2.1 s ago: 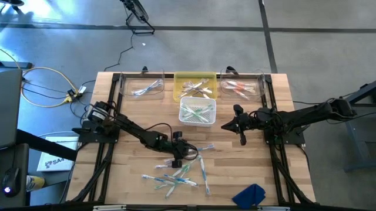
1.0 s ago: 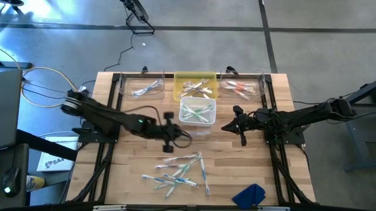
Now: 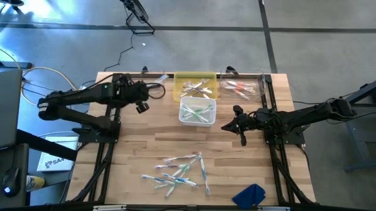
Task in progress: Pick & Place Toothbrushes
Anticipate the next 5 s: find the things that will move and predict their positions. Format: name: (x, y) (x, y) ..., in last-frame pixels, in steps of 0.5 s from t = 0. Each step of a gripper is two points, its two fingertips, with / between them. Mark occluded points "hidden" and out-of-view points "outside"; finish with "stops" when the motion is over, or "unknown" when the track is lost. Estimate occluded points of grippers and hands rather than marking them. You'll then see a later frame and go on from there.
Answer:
blue and white toothbrush: (154, 84) (148, 83) (143, 82) (144, 84) (145, 87) stops
robot's left gripper: (142, 89)/(143, 89) (134, 87)/(135, 88) (137, 86)/(138, 86) (137, 85)/(137, 86) (138, 88)/(139, 89) (137, 83)/(140, 86) (143, 79)/(145, 82) (141, 73)/(144, 76) (152, 76)/(155, 80) (153, 106)/(154, 111) (157, 125)/(156, 130)

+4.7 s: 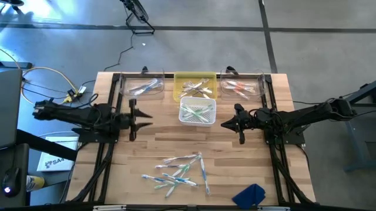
green and white toothbrush: (186, 166) (186, 166) (186, 166) (186, 166) (186, 166) (186, 166) (186, 166) (186, 166) (184, 163) (186, 159) (193, 145)
robot's left gripper: (153, 117)/(153, 123) (158, 126)/(157, 131) stops
robot's right gripper: (221, 125)/(221, 125) (221, 125)/(221, 125) (222, 131)/(222, 131) (208, 147)/(208, 147) (201, 154)/(201, 153) (200, 161)/(198, 154) (198, 161)/(196, 154) (198, 159)/(197, 155) (197, 155)/(197, 155) (200, 152)/(200, 152) (209, 141)/(209, 141)

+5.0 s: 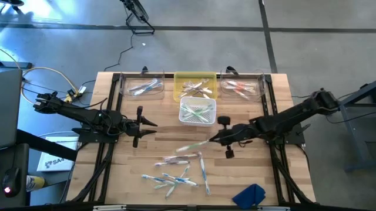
green and white toothbrush: (193, 145) (199, 119) (197, 113) stops
robot's right gripper: (209, 141)/(209, 141) (215, 116)/(215, 115) (214, 113)/(214, 112) (209, 115)/(210, 113) (210, 115)/(212, 110) (212, 118)/(213, 117) (213, 113)/(214, 112) (219, 116)/(219, 115) (230, 123)/(230, 123) (231, 126)/(231, 125) (230, 127)/(230, 126)

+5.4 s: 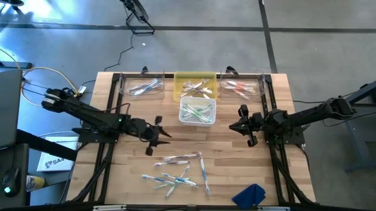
purple and white toothbrush: (180, 156) (180, 156) (180, 156) (180, 156) (181, 156) (185, 152) (192, 125) (193, 80) stops
robot's left gripper: (172, 138)/(170, 143) (176, 148)/(174, 153) (174, 153)/(173, 158) (176, 155)/(175, 160) (176, 156)/(176, 158) (179, 151)/(179, 152) (188, 126)/(187, 126) (185, 82)/(185, 82) (188, 79)/(188, 79) stops

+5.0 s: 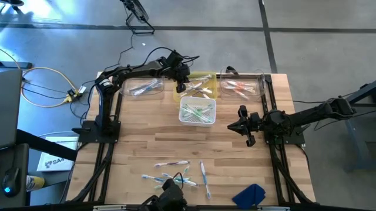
purple and white toothbrush: (196, 79) (194, 83) (193, 87) stops
robot's left gripper: (189, 81)/(189, 82) (189, 79)/(190, 83) (189, 78)/(190, 82) (193, 79)/(194, 83) (194, 79)/(194, 83) (193, 82)/(193, 85) (196, 81)/(196, 86) (199, 94)/(198, 99) (181, 118)/(179, 123) (168, 140)/(165, 144) (167, 143)/(164, 147)

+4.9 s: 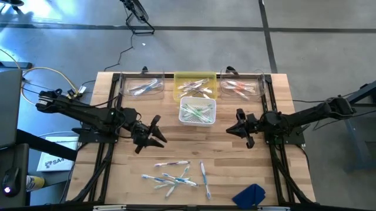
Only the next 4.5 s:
robot's left gripper: (167, 143)/(164, 147) (167, 143)/(164, 147) (167, 143)/(164, 147) (167, 143)/(164, 147) (167, 143)/(164, 148) (172, 137)/(170, 142) (180, 148)/(177, 153) (180, 154)/(177, 158) (183, 150)/(181, 155) (184, 149)/(182, 154)
robot's right gripper: (226, 131)/(226, 130) (224, 131)/(224, 131) (224, 134)/(224, 133) (225, 139)/(225, 139) stops

